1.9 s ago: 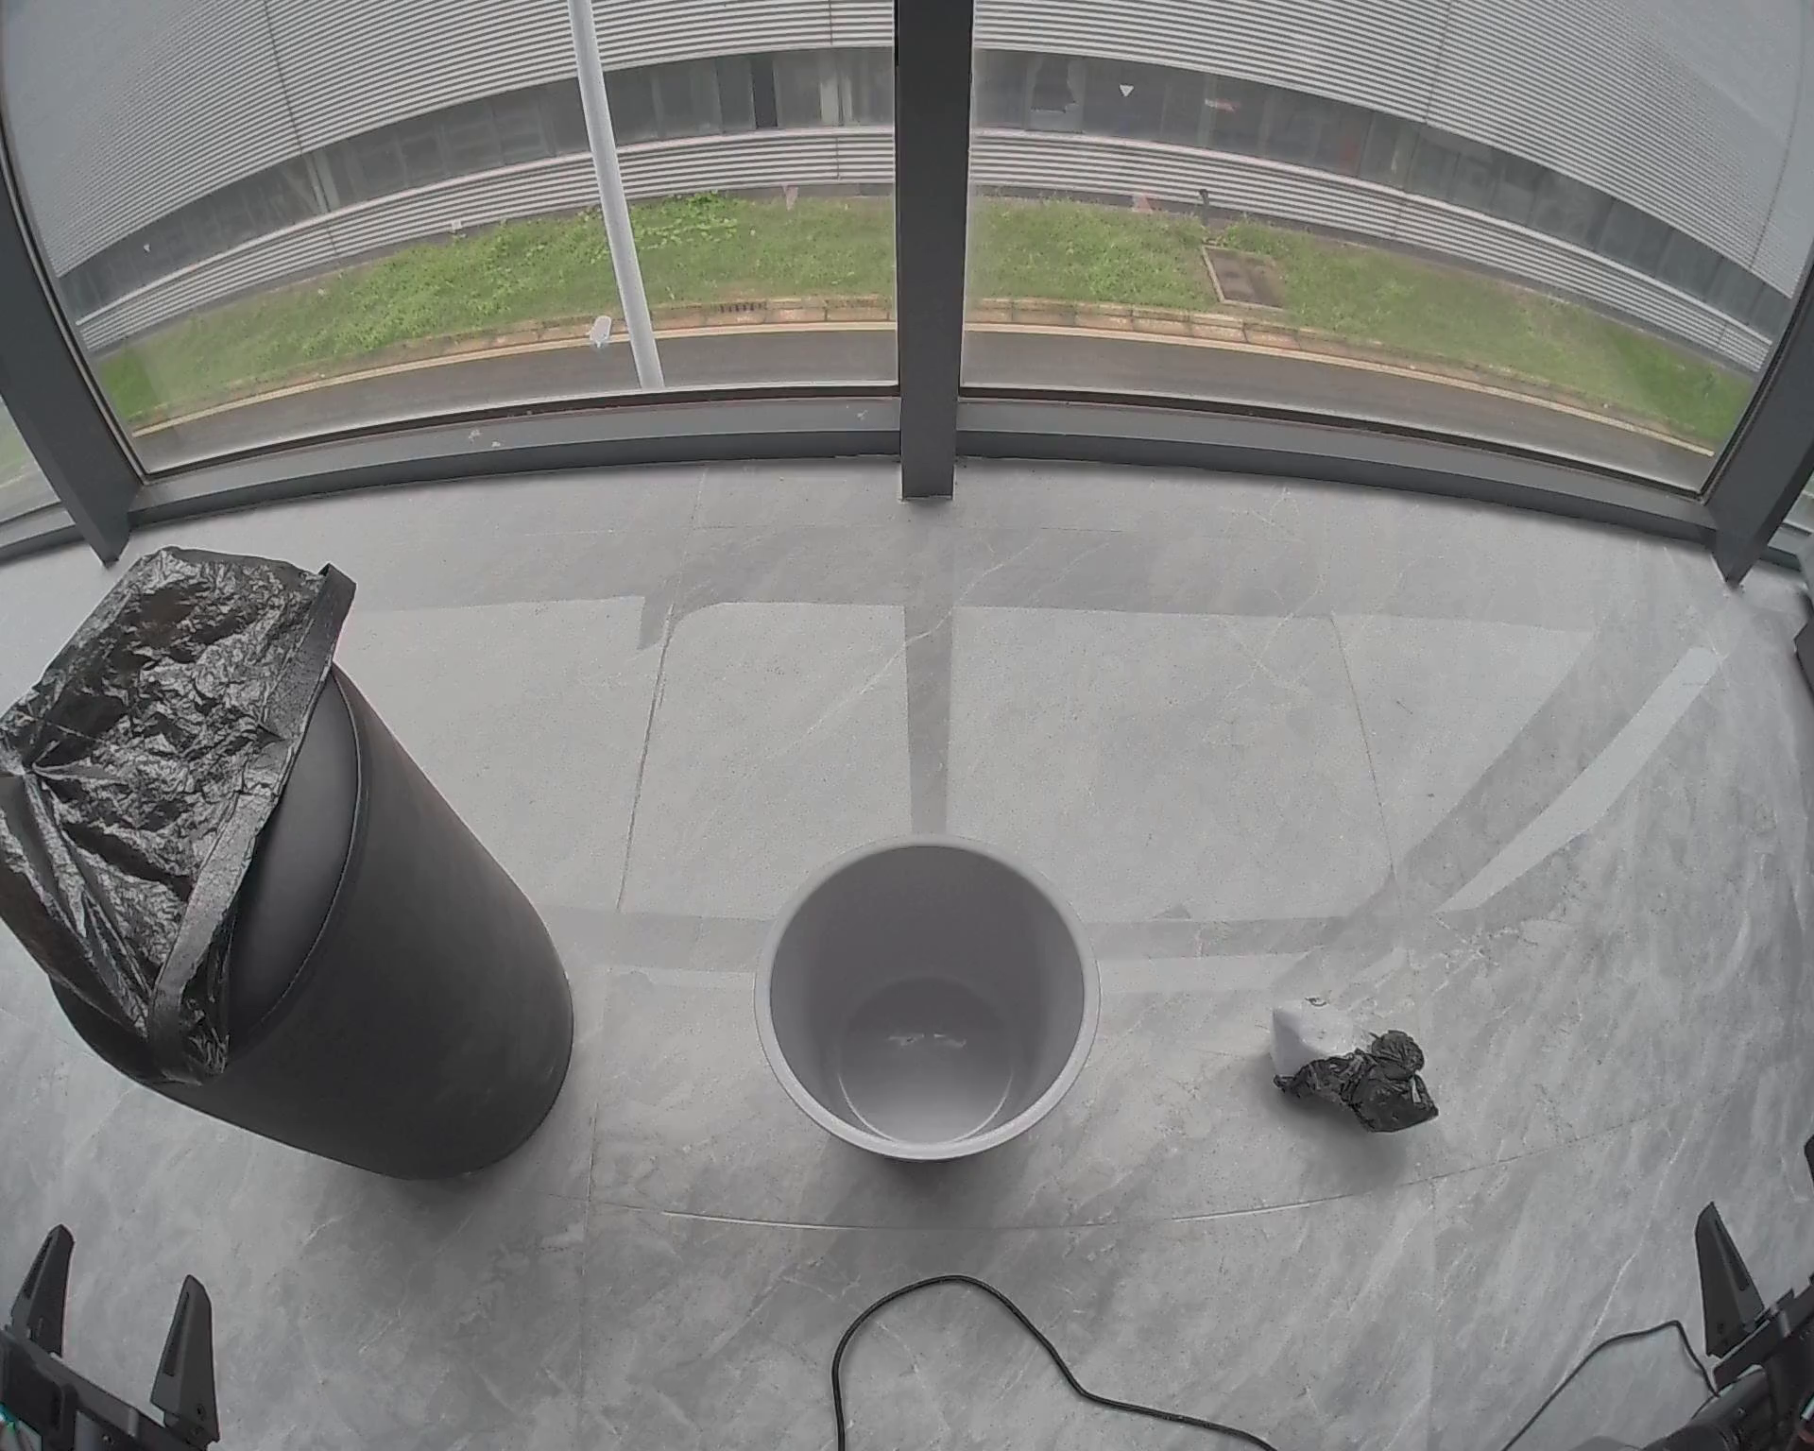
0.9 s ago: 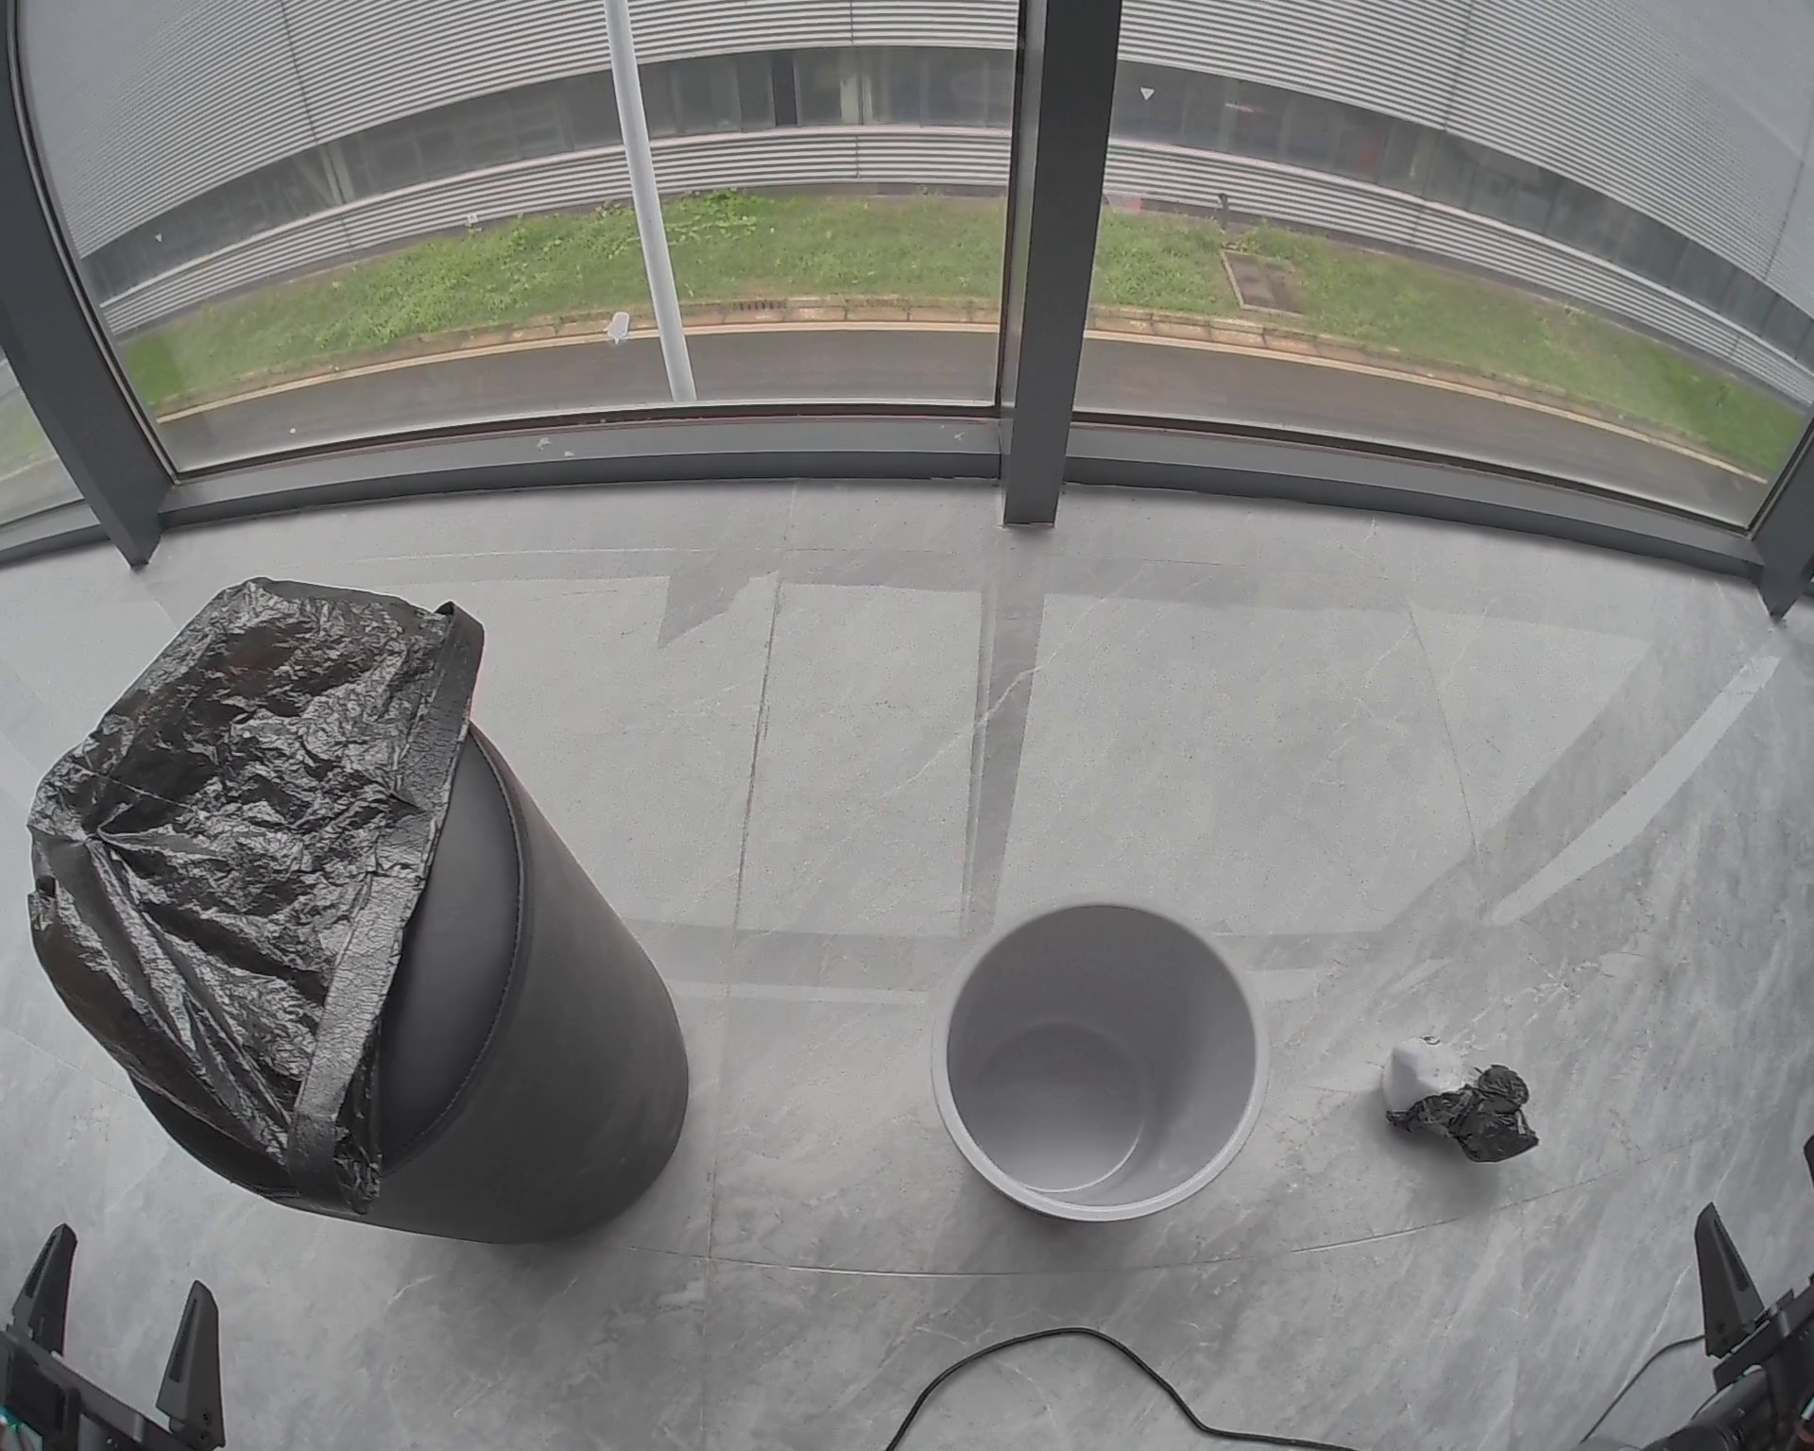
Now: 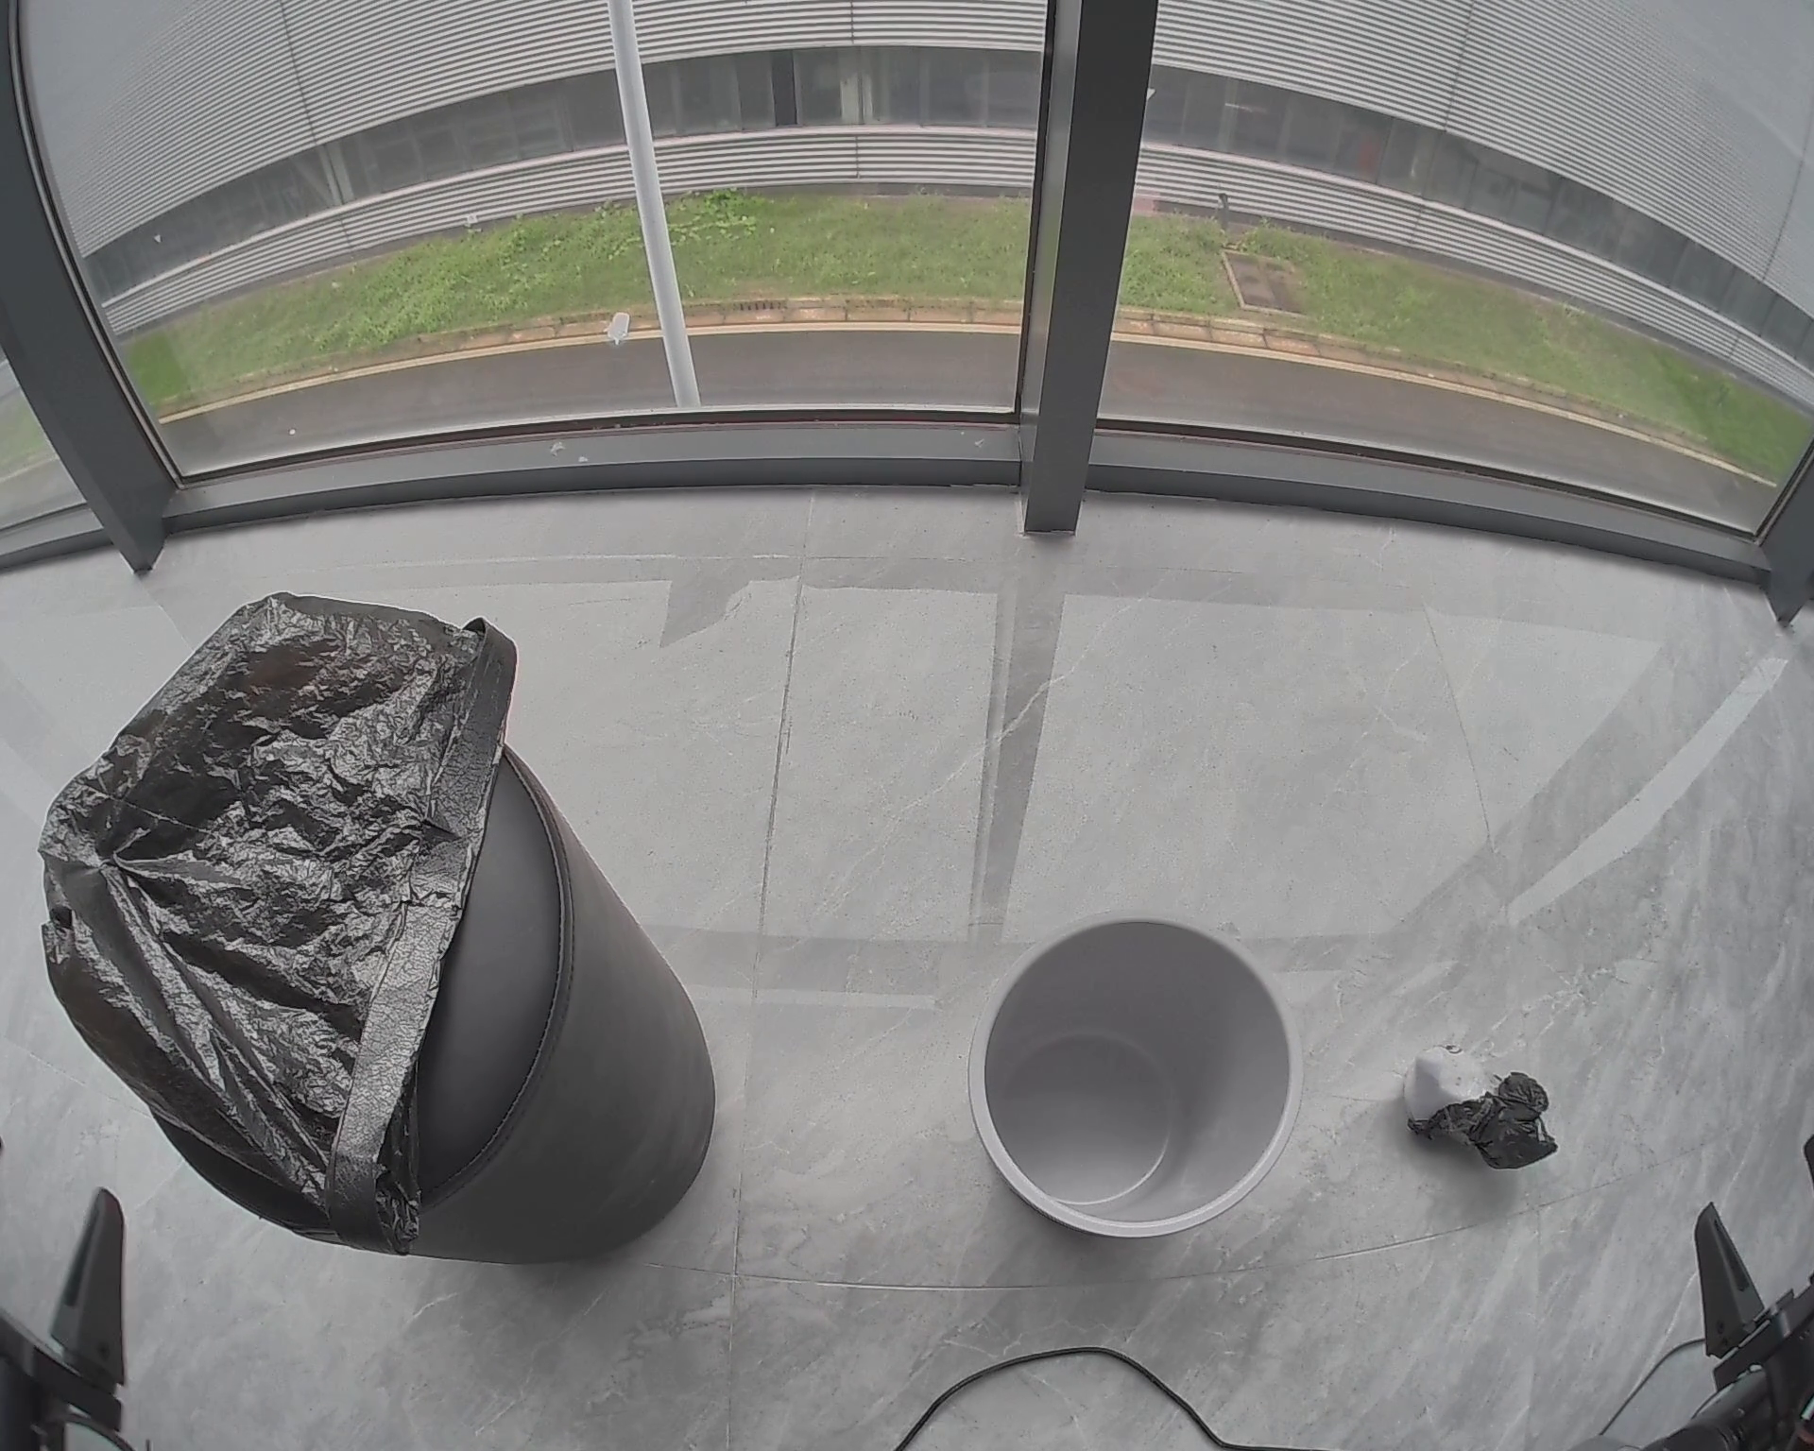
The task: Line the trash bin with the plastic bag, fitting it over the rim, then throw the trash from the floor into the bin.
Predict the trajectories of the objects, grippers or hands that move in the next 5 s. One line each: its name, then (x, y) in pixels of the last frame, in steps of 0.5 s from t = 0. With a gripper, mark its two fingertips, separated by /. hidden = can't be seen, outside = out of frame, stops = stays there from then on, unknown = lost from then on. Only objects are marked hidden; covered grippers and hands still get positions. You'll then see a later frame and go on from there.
black plastic bag: (278, 890) (278, 890) (278, 890) (278, 890) (278, 890) (282, 861) (290, 812) (342, 745) (366, 659) (409, 596) (467, 551)
robot's left gripper: outside/(110, 1201) (182, 1006)/(302, 1076) (315, 1022)/(459, 1093) (321, 1062)/(466, 1159) (319, 1075)/(460, 1173) (373, 1103)/(379, 1107) (326, 919)/(332, 924) (217, 667)/(224, 673) (168, 471)/(174, 475) (219, 335)/(225, 338) (300, 229)/(307, 231)
robot's right gripper: (1723, 1204)/outside (1723, 1203)/outside (1723, 1203)/outside (1723, 1203)/outside (1723, 1203)/outside (1723, 1203)/outside (1722, 1204)/outside (1702, 1217)/(1801, 1146) (1776, 1017)/outside (1504, 652)/(1593, 559) (954, 731)/(1074, 611)

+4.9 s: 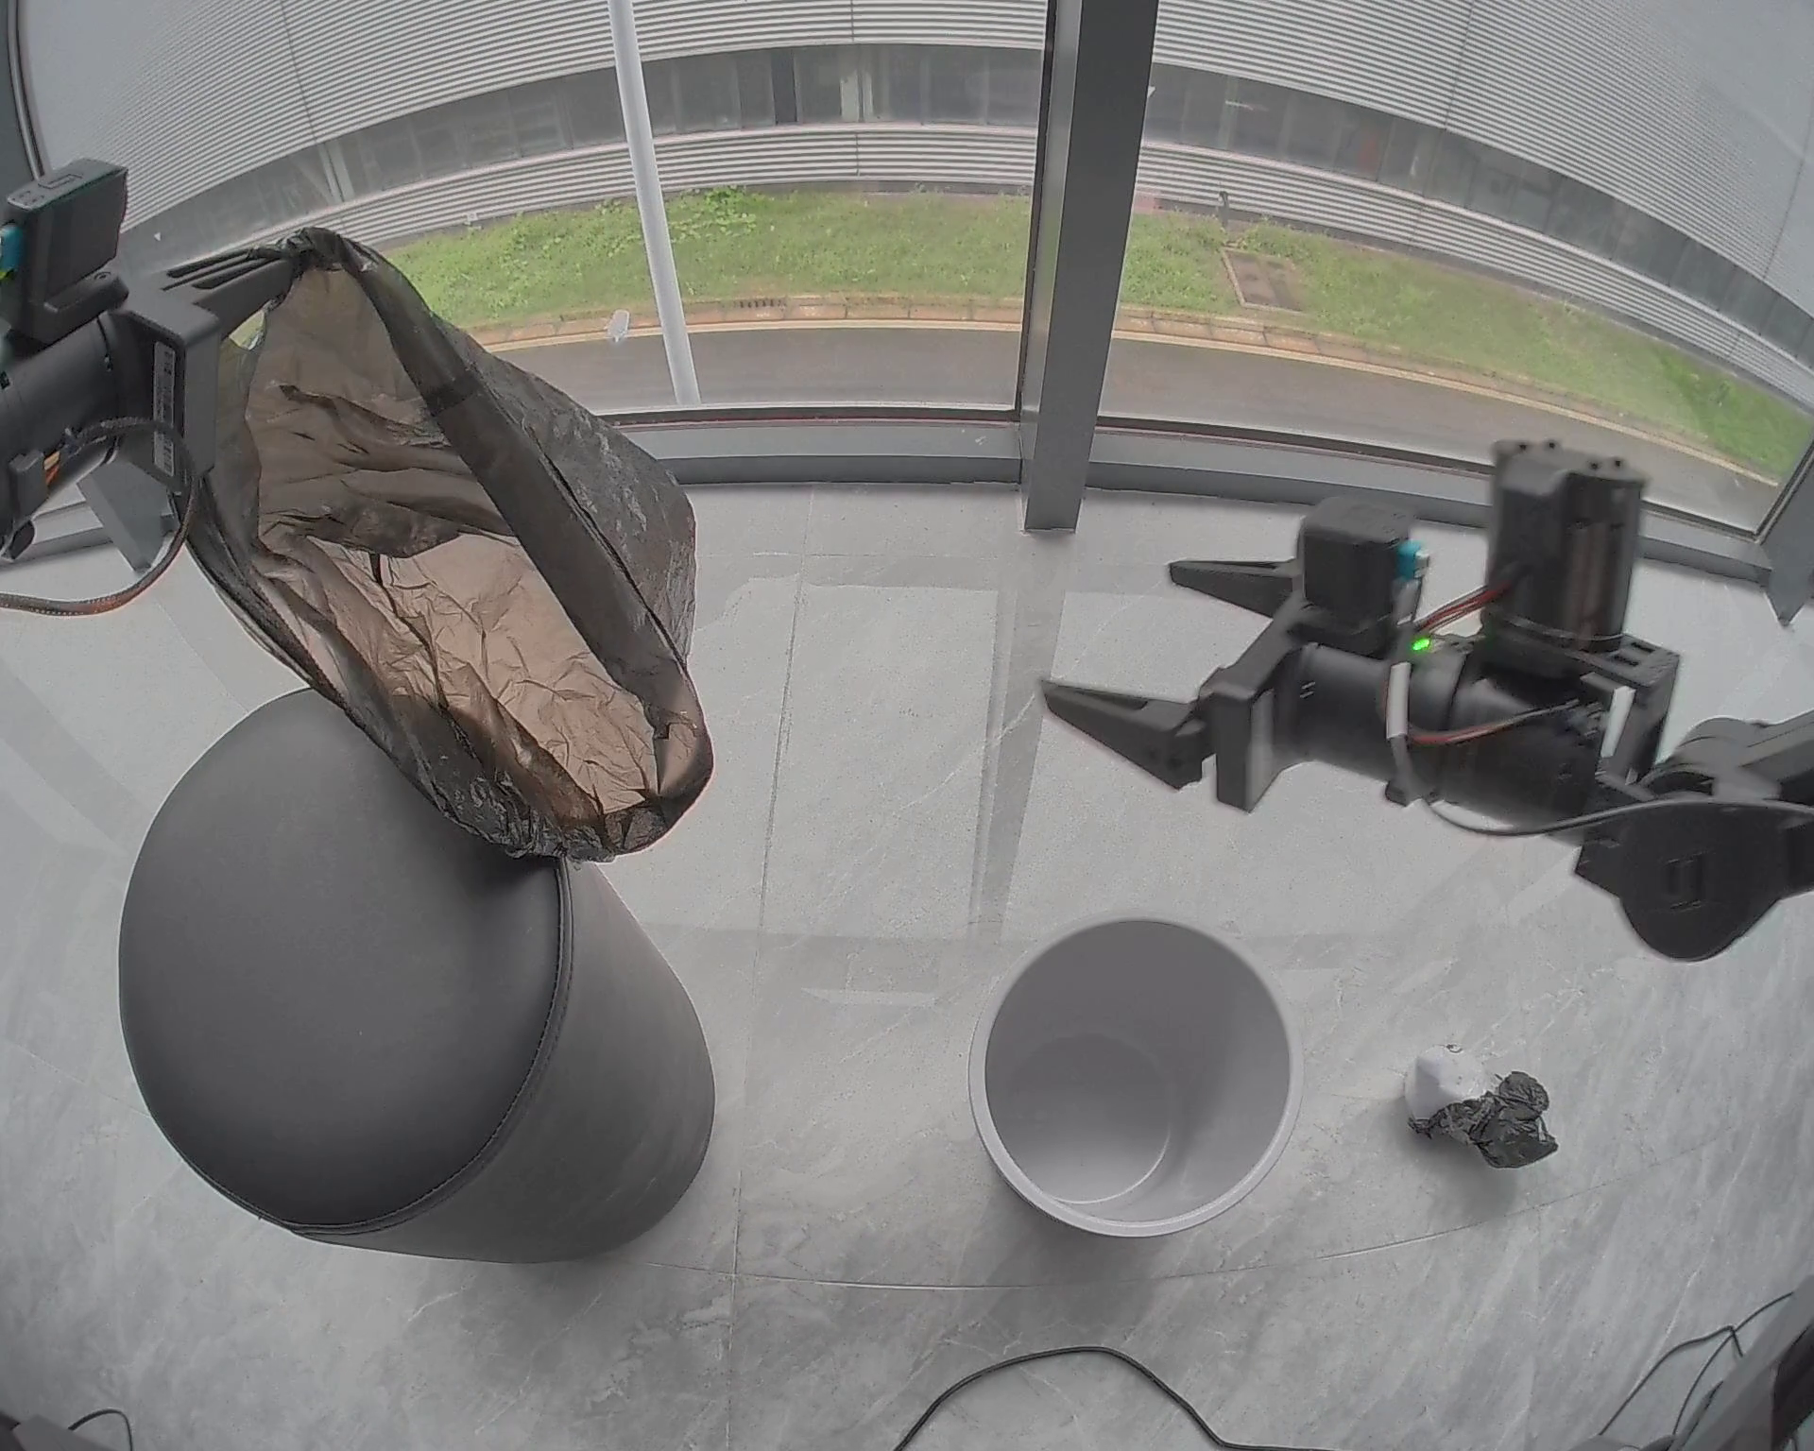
black plastic bag: (459, 553) (497, 547) (535, 541) (565, 525) (579, 516) (641, 584) (867, 687) (1023, 800) (1045, 919) (1049, 1034) (991, 1059)
robot's left gripper: (282, 245)/(289, 248) (355, 223)/(363, 226) (392, 217)/(400, 220) (415, 201)/(422, 205) (411, 185)/(418, 189) (451, 222)/(458, 225) (674, 358)/(680, 358) (852, 617)/(857, 619) (899, 715)/(904, 717) (842, 859)/(847, 863) (807, 965)/(812, 969)
robot's right gripper: (1051, 672)/(1173, 566) (784, 741)/(909, 615) (739, 739)/(859, 623) (697, 779)/(814, 669) (749, 761)/(762, 749) (800, 766)/(805, 761) (1086, 833)/(1093, 829) (1150, 850)/(1157, 846) (1194, 1066)/(1199, 1060) (1178, 1128)/(1183, 1122) (1124, 1162)/(1129, 1156)

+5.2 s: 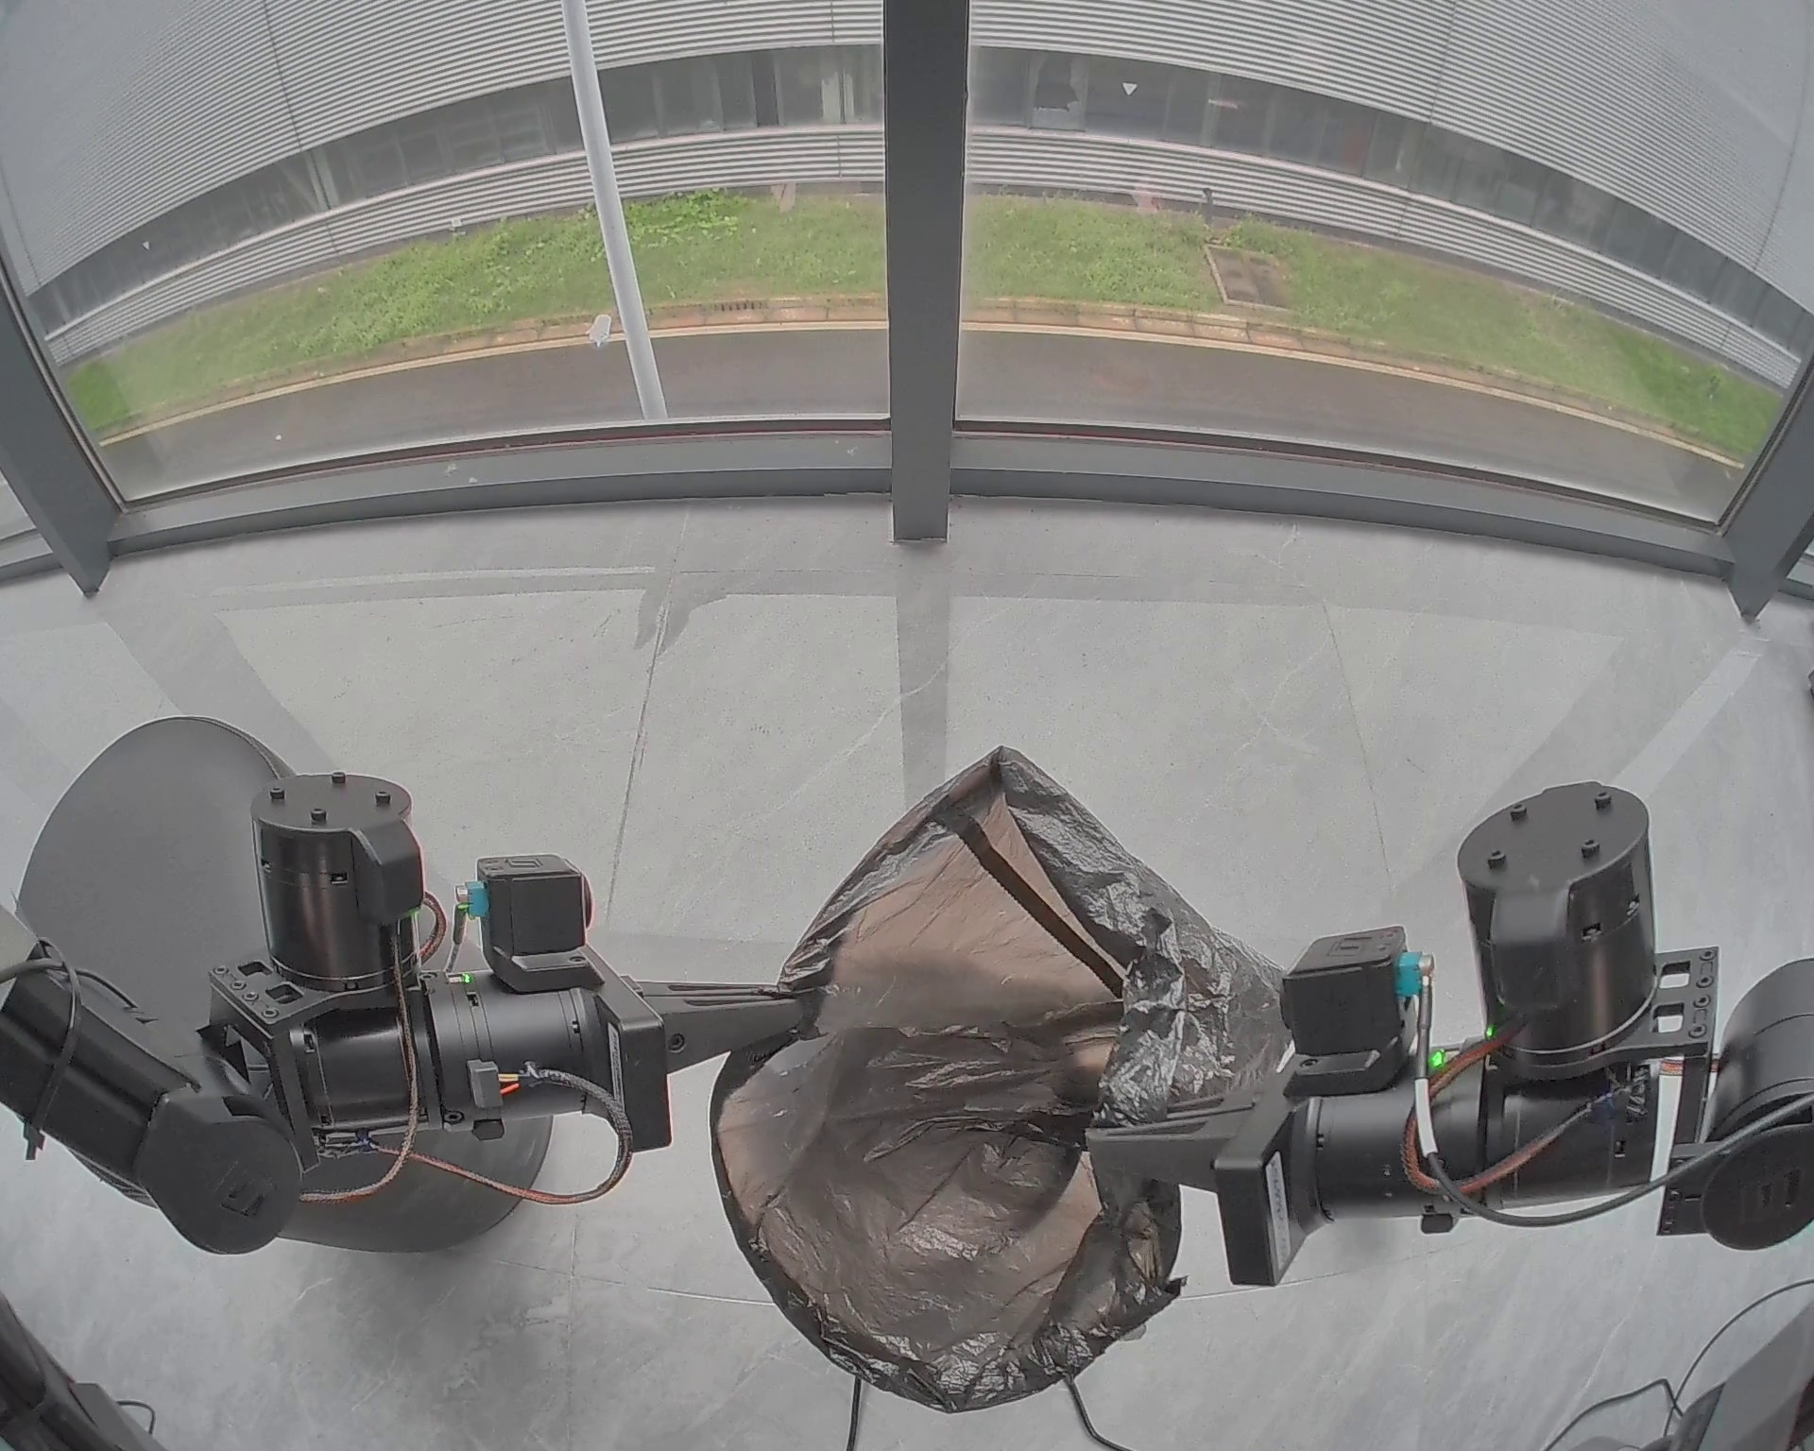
black plastic bag: (975, 1085) (918, 1051) (893, 1041) (867, 1031) (849, 1055) (869, 1087) (887, 1111) (879, 1139) (873, 1176) (908, 1070) (922, 1064)
robot's left gripper: (793, 999)/(798, 1002) (721, 975)/(726, 978) (695, 980)/(699, 982) (673, 1001)/(677, 1003) (656, 1016)/(660, 1019) (676, 1034)/(680, 1036) (684, 1076)/(688, 1079) (678, 1115)/(681, 1118) (677, 1112)/(681, 1114) (748, 889)/(752, 890) (815, 993)/(819, 994)
robot's right gripper: (1098, 1131)/(1104, 1126) (1000, 1130)/(1005, 1125) (869, 1153)/(875, 1148) (908, 1146)/(914, 1143) (913, 1146)/(919, 1143) (955, 1183)/(960, 1179) (985, 1206)/(990, 1203) (977, 1243)/(982, 1240) (985, 1291)/(990, 1288) (1008, 1078)/(1013, 1076) (1053, 1110)/(1057, 1108)

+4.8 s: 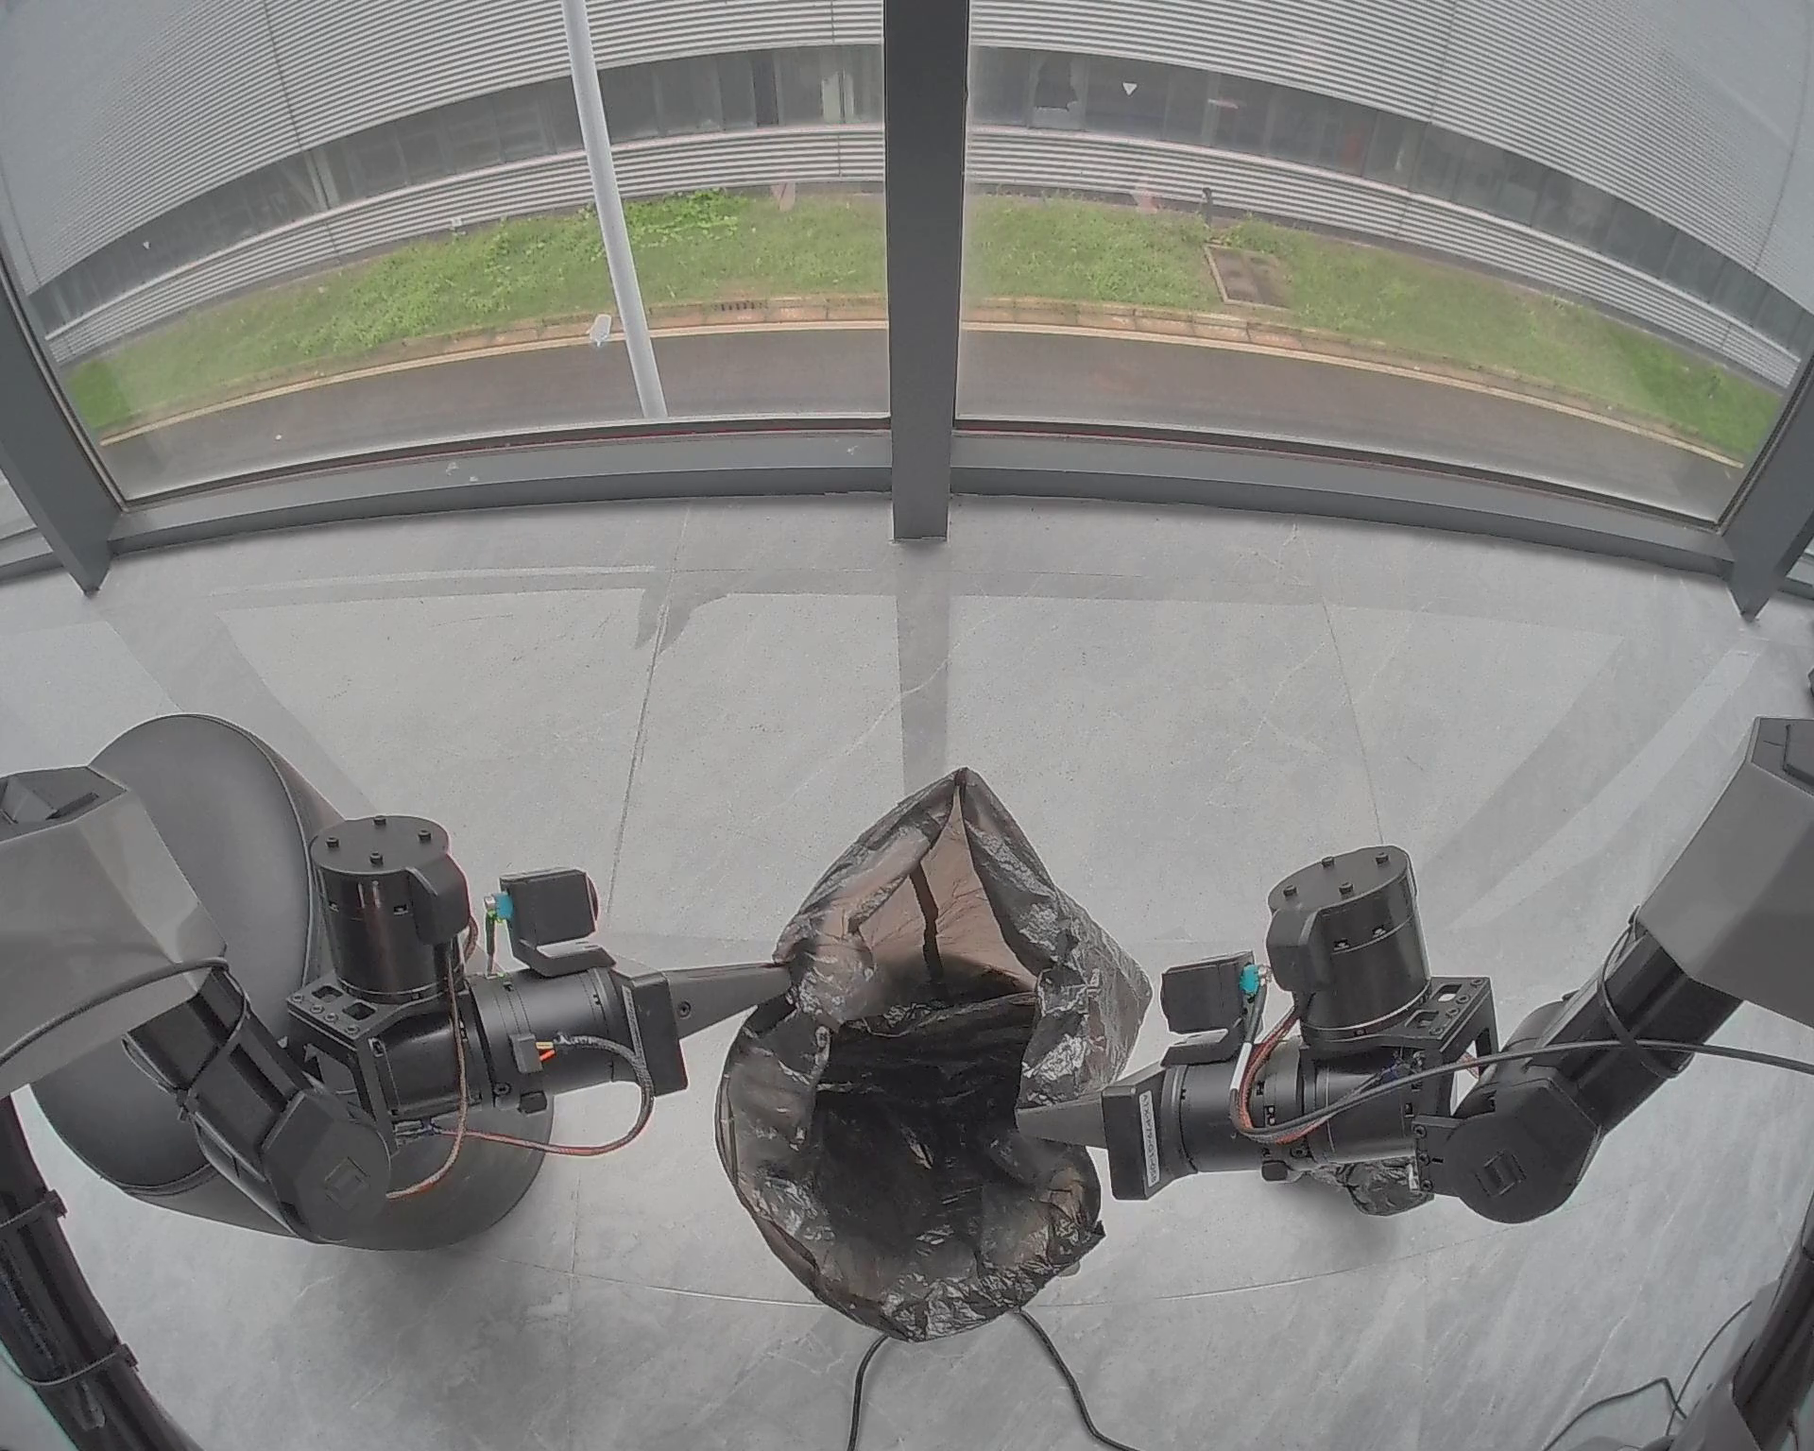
black plastic bag: (927, 1060) (914, 1069) (901, 1078) (896, 1083) (893, 1087) (890, 1091) (921, 1088) (913, 1094) stops
robot's left gripper: (781, 970)/(785, 971) (860, 990)/(864, 991) (712, 985)/(716, 986) (717, 972)/(721, 974) (821, 994)/(826, 996) (675, 978)/(680, 980) (735, 996)/(739, 999) (702, 989)/(706, 991) (700, 967)/(704, 969) (707, 970)/(711, 972) (687, 973)/(706, 981)
robot's right gripper: (1025, 1106)/(1029, 1104) (1076, 1112)/(1080, 1110) (1013, 1113)/(1017, 1111) (990, 1146)/(995, 1143) (1089, 1132)/(1093, 1130) (1002, 1128)/(1006, 1125) (1079, 1106)/(1083, 1104) (1090, 1089)/(1094, 1087) (1085, 1074)/(1163, 1022) (1074, 1011)/(1166, 960) (1082, 1005)/(1176, 955)

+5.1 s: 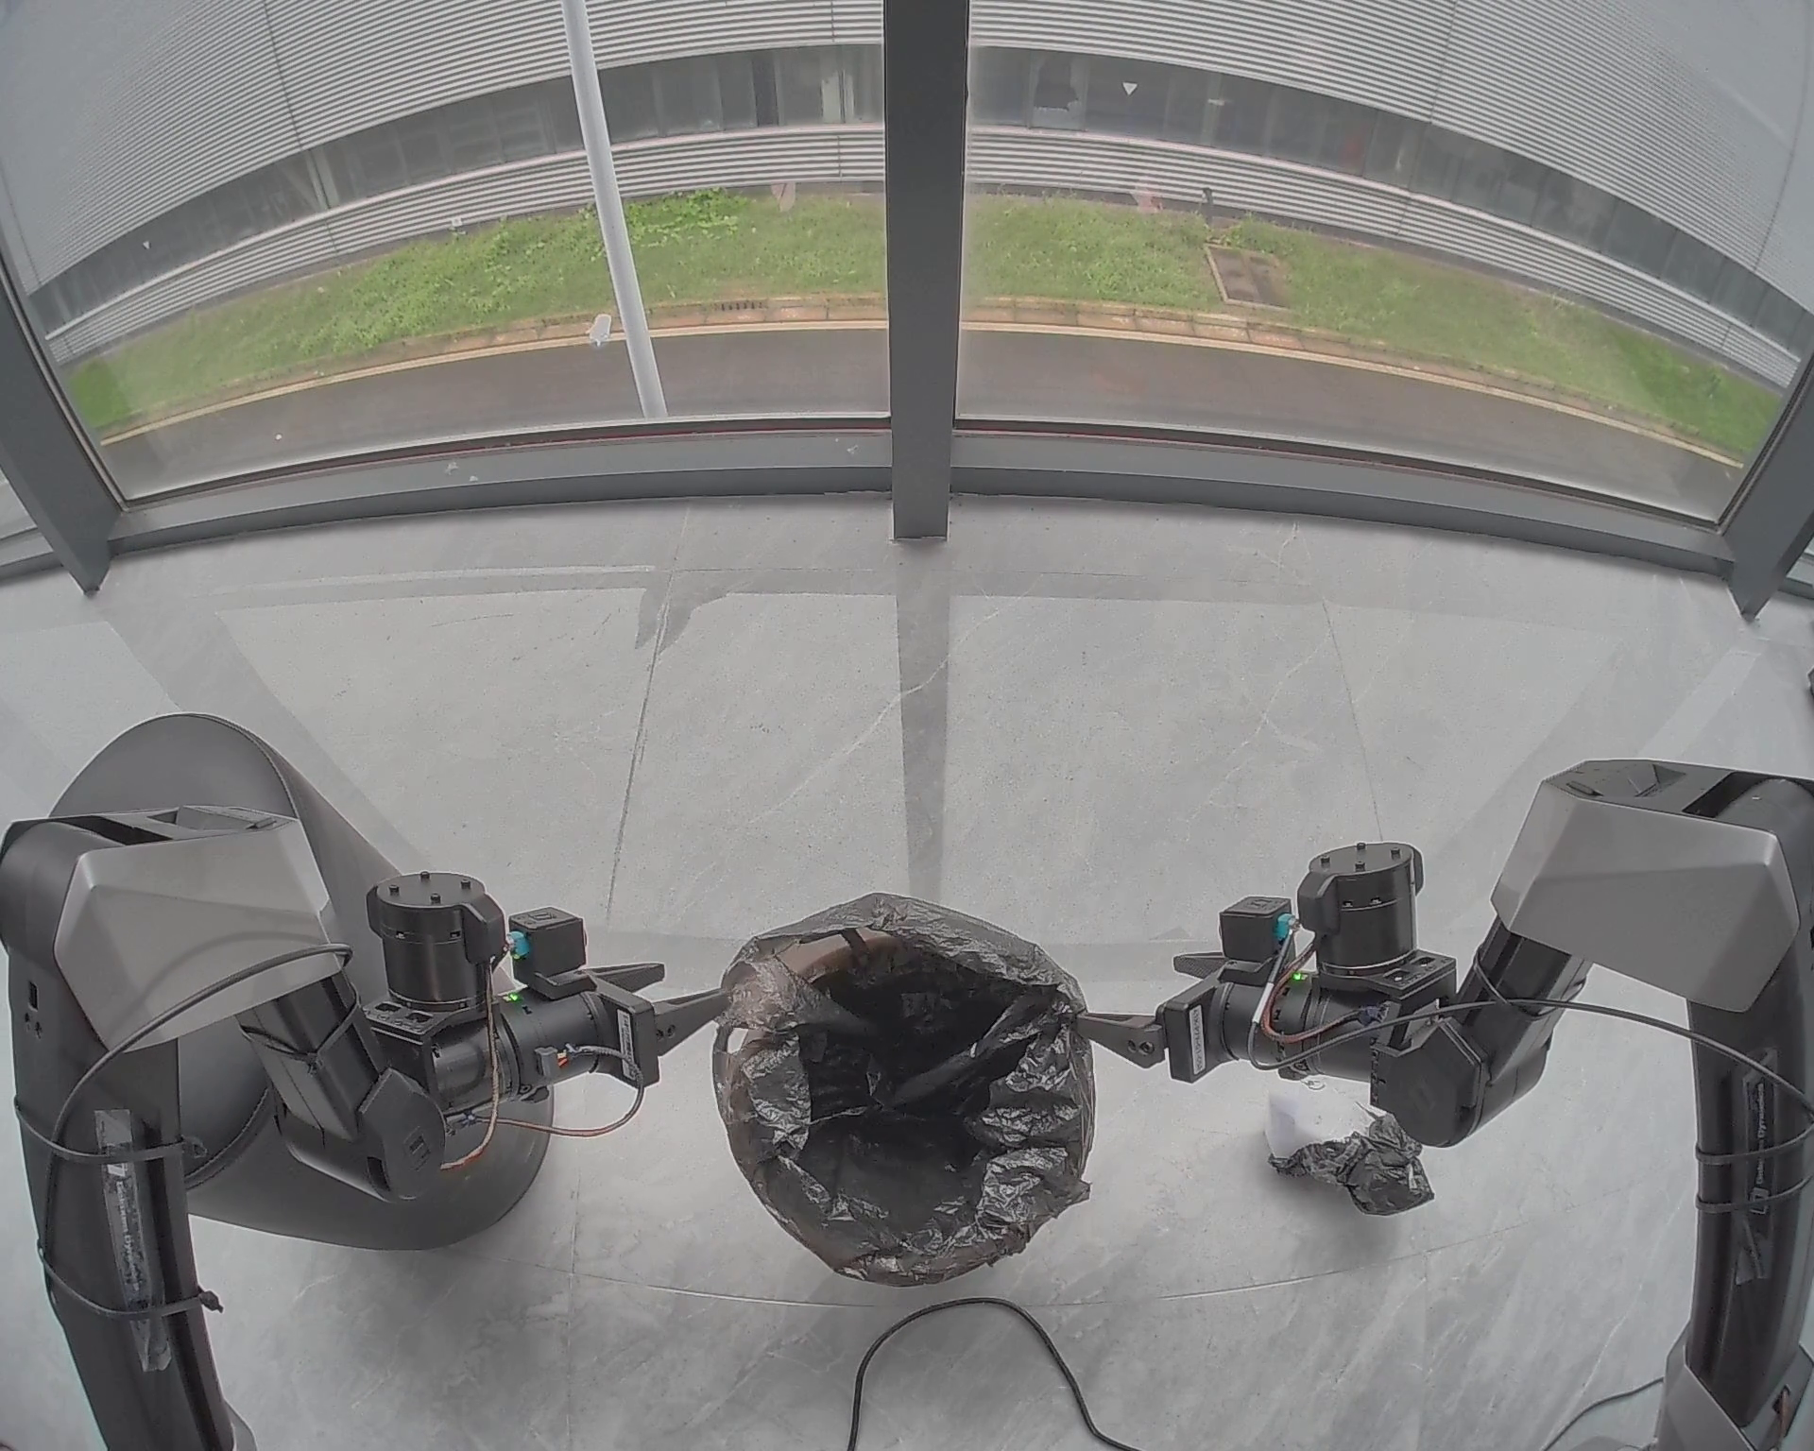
robot's left gripper: (668, 968)/(724, 990) (635, 958)/(734, 994) (669, 970)/(771, 1015) (665, 972)/(767, 1017) (666, 987)/(767, 1032) (665, 984)/(767, 1030) (654, 988)/(757, 1035) (634, 990)/(737, 1035) (628, 1008)/(731, 1053) stops
robot's right gripper: (1084, 1007)/(1177, 956) (1083, 996)/(1177, 944) (1046, 1001)/(1143, 954) (1097, 1008)/(1192, 969) (1091, 988)/(1188, 953) (1080, 966)/(1182, 922) (1007, 989)/(1108, 936) (1012, 895)/(1114, 849) (1022, 878)/(1124, 836) (1027, 979)/(1128, 927) (1007, 935)/(1110, 887)

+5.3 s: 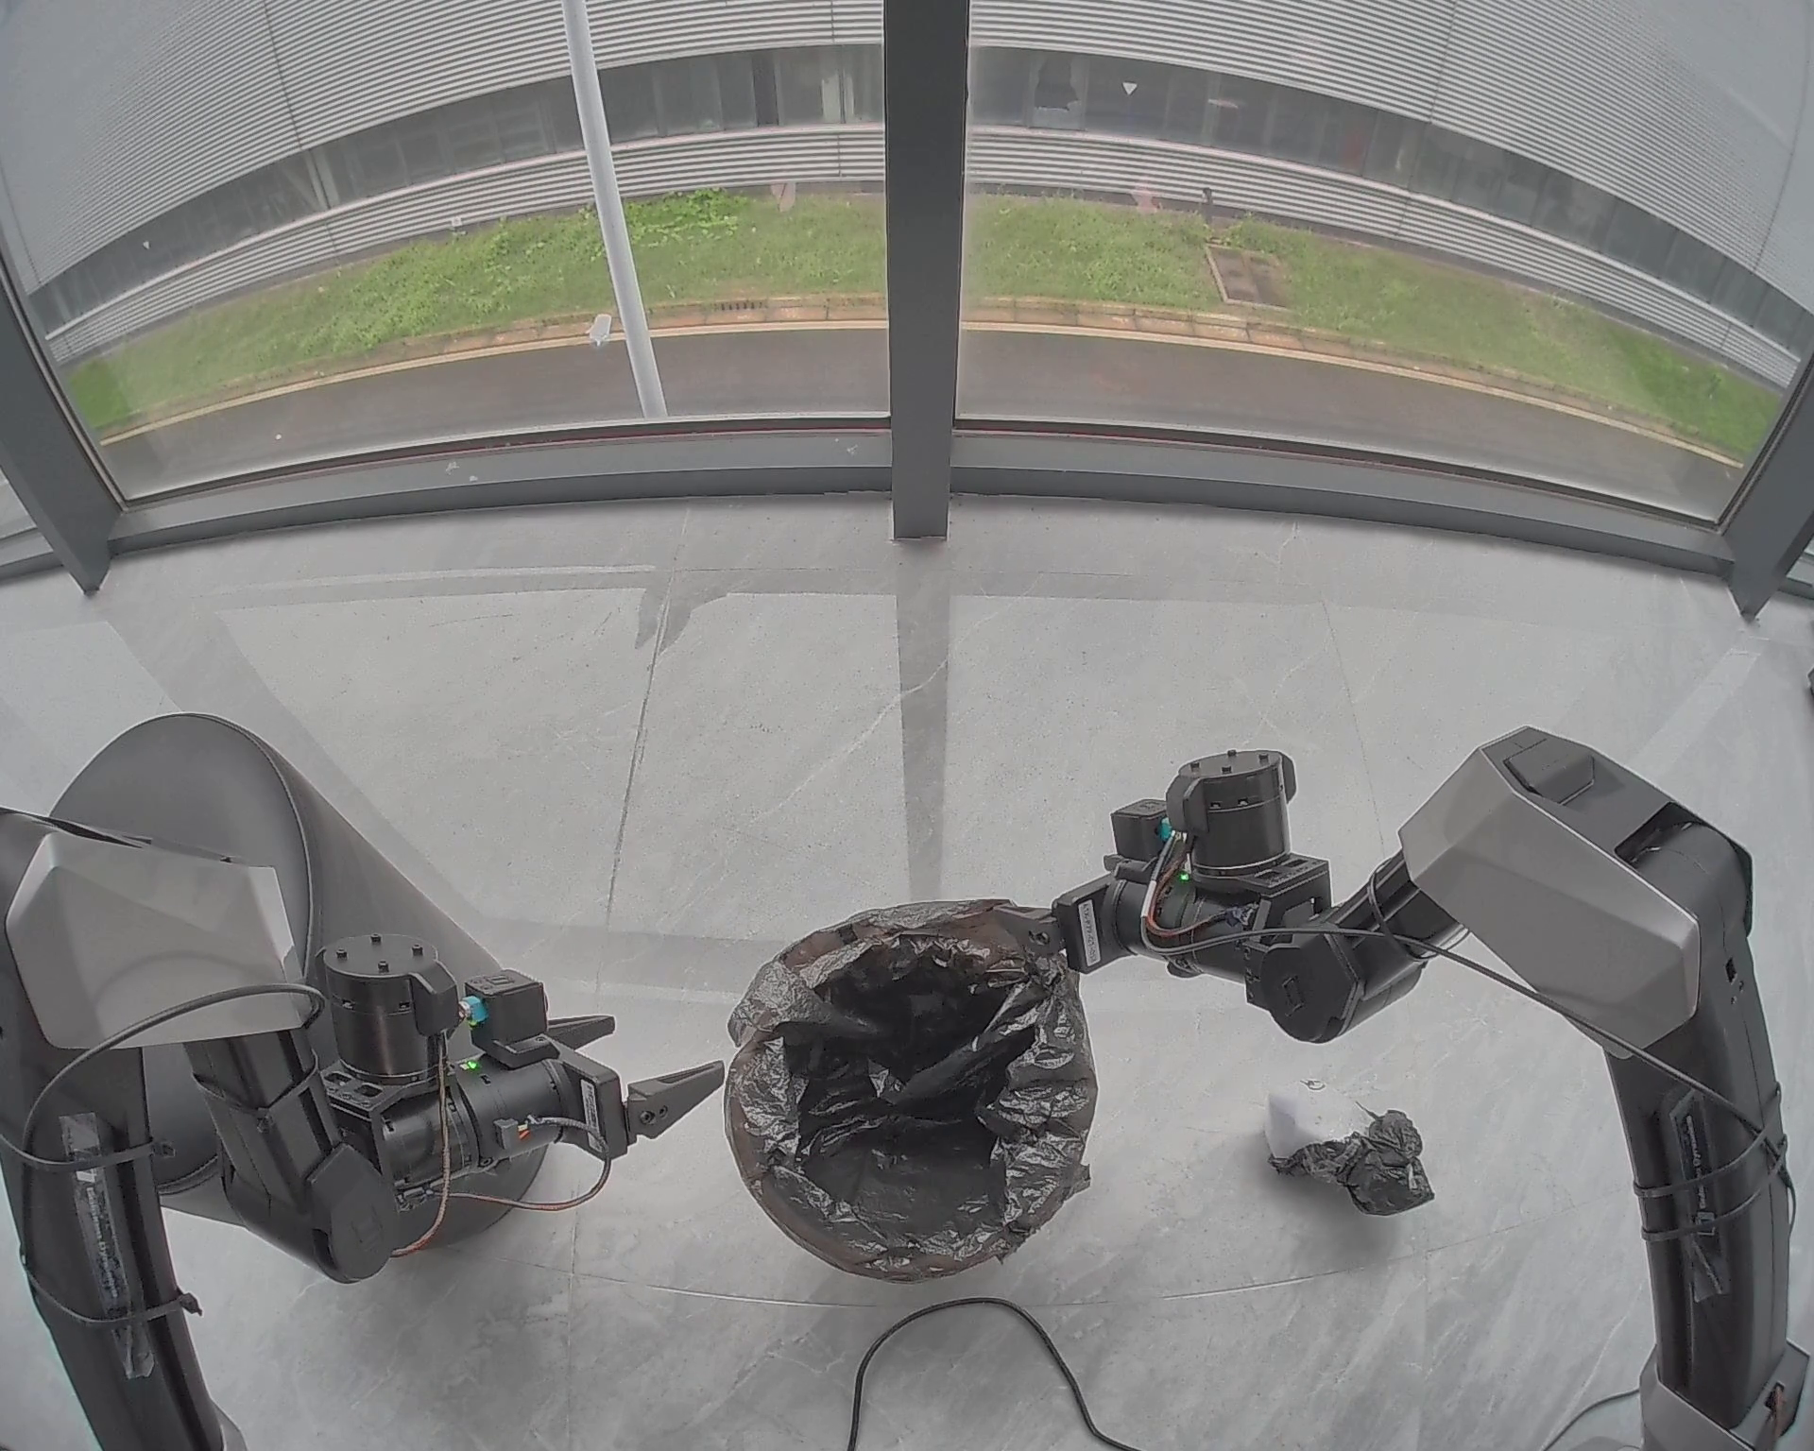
black plastic bag: (913, 1085) (917, 1089) (918, 1091) (917, 1033) (916, 961) (913, 938) stops
robot's left gripper: (617, 1020)/(720, 1065) (618, 1026)/(720, 1070) (619, 1025)/(722, 1070) (639, 1008)/(742, 1044) (644, 1016)/(748, 1055) (646, 1000)/(752, 1031) (673, 954)/(779, 976) (699, 927)/(810, 936) (646, 939)/(756, 943) (622, 919)/(732, 920) (668, 874)/(785, 871)
robot's right gripper: (1003, 900)/(1107, 856) (1041, 923)/(1142, 882) (1044, 918)/(1146, 876) (1078, 945)/(1184, 898) (1063, 981)/(1170, 926) (1064, 961)/(1169, 911) (1065, 985)/(1170, 935) (1064, 965)/(1171, 915) (1069, 964)/(1176, 913) (1089, 939)/(1197, 894) (1326, 949)/(1404, 871)

